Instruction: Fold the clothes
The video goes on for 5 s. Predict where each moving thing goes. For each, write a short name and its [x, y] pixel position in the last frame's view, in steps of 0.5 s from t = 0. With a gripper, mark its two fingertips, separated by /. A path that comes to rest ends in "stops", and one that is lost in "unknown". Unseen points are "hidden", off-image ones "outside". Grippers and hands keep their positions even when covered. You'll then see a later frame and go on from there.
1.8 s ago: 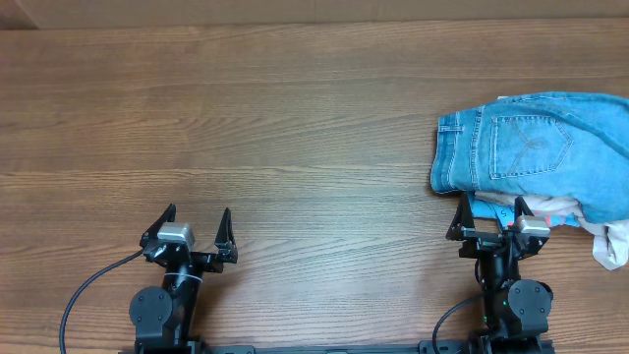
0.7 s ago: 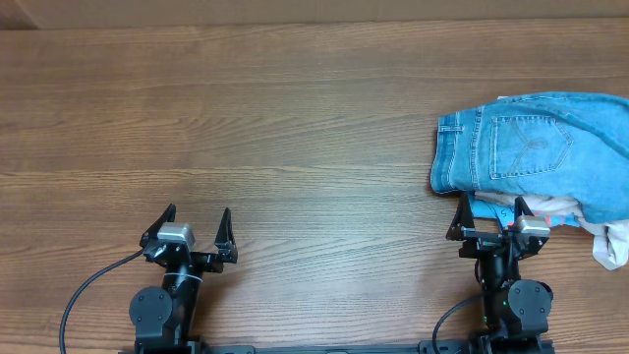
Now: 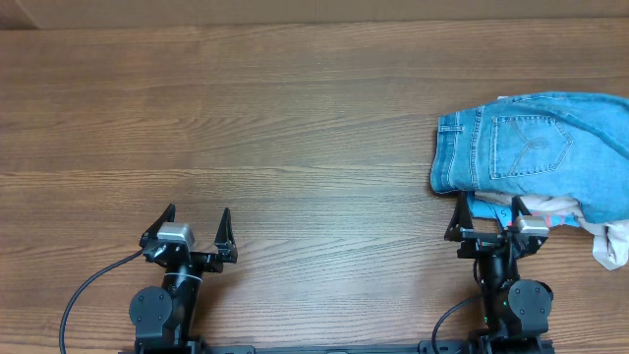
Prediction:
blue jeans: [546, 150] [546, 150] [546, 150] [546, 150] [546, 150] [544, 148] [540, 143] [522, 134] [502, 133] [486, 135] [455, 152]
robot's right gripper: [461, 195]/[513, 198] [414, 226]/[441, 201] [418, 145]/[451, 164] [432, 170]/[460, 207] [443, 167]/[456, 210] [444, 163]/[452, 189] [449, 162]/[450, 164] [388, 102]/[390, 103] [399, 34]/[401, 36] [341, 34]/[343, 36] [259, 120]/[262, 121]

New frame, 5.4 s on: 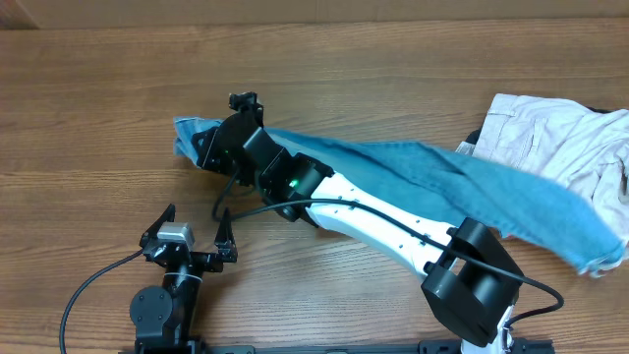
blue jeans: [411, 185] [352, 199] [352, 199] [352, 199] [352, 199] [345, 199] [311, 199] [278, 200] [250, 197] [246, 189] [244, 189]
robot's left gripper: [173, 207]/[225, 209] [174, 207]/[225, 209] [173, 207]/[225, 209] [217, 211]/[252, 220] [175, 255]/[203, 225] [185, 261]/[209, 221] [189, 226]/[199, 211] [128, 245]/[129, 241] [65, 182]/[65, 178] [60, 168]/[73, 125] [55, 137]/[80, 93]
robot's right gripper: [200, 138]/[202, 139] [156, 145]/[193, 150] [349, 63]/[407, 82] [439, 111]/[491, 138] [429, 114]/[479, 141] [428, 115]/[479, 142] [429, 117]/[479, 144] [402, 128]/[454, 150] [392, 134]/[445, 154] [399, 147]/[453, 166] [433, 143]/[486, 175]

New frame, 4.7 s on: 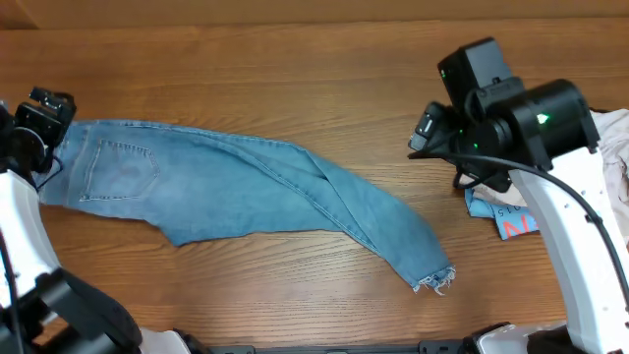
robot's left gripper: [50, 141]/[68, 98] [68, 139]/[103, 99] [110, 176]/[137, 132] [105, 179]/[134, 136] [97, 180]/[132, 140] [94, 181]/[130, 141] [89, 185]/[126, 144] [90, 190]/[127, 149] stops
robot's right gripper: [424, 140]/[480, 167] [465, 156]/[513, 201] [429, 249]/[453, 298] [396, 260]/[420, 303] [394, 258]/[406, 280] [398, 239]/[401, 244] [395, 190]/[401, 198] [411, 222]/[448, 259] [373, 232]/[397, 272] [388, 236]/[393, 245] [389, 212]/[391, 215]

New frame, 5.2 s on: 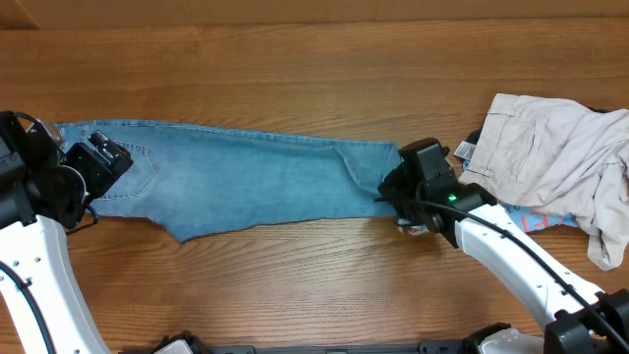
blue jeans: [234, 179] [247, 177] [248, 177] [248, 177] [245, 177] [240, 177] [235, 177] [227, 178] [217, 179] stops
robot's right gripper: [389, 190]/[389, 191] [407, 132]/[446, 155] [431, 187]/[467, 221] [427, 188]/[454, 225] [437, 182]/[461, 219] [443, 186]/[452, 201] [435, 171]/[436, 171] [368, 190]/[368, 190] [325, 197]/[363, 205] [319, 217]/[358, 214] [299, 223]/[342, 206]

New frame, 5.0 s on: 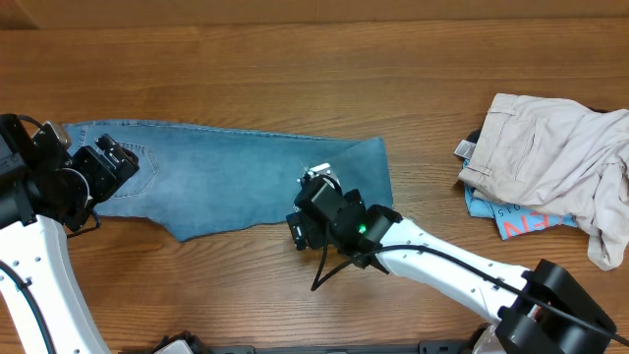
blue jeans: [216, 179] [216, 178] [216, 177] [216, 176] [214, 176] [214, 176] [214, 176] [226, 174] [245, 169] [263, 165] [267, 165]
robot's right gripper: [297, 223]/[340, 206] [310, 226]/[348, 205] [327, 211]/[327, 211] [320, 171]/[322, 171] [386, 145]/[437, 158] [370, 181]/[410, 188] [358, 189]/[390, 197] [381, 194]/[382, 194] [430, 149]/[431, 149] [380, 160]/[382, 160] [422, 151]/[423, 151]

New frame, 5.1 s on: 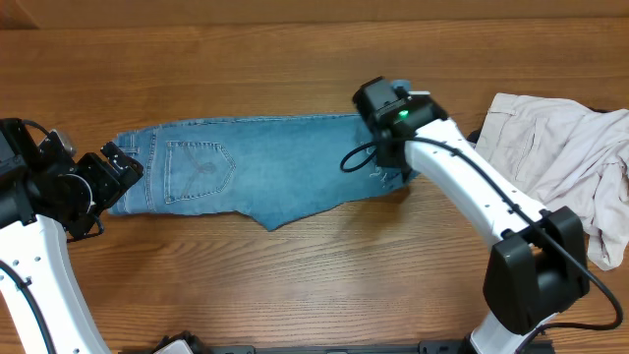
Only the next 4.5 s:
blue jeans: [267, 165] [263, 167] [259, 169] [254, 171] [250, 172] [249, 171] [246, 169] [241, 169] stops
robot's right gripper: [414, 153]/[415, 153] [412, 167]/[413, 167] [393, 169]/[395, 169] [306, 205]/[325, 204] [283, 185]/[311, 185] [289, 187]/[323, 179] [308, 170]/[309, 170] [287, 168]/[287, 168] [267, 164]/[290, 170] [271, 140]/[271, 140]

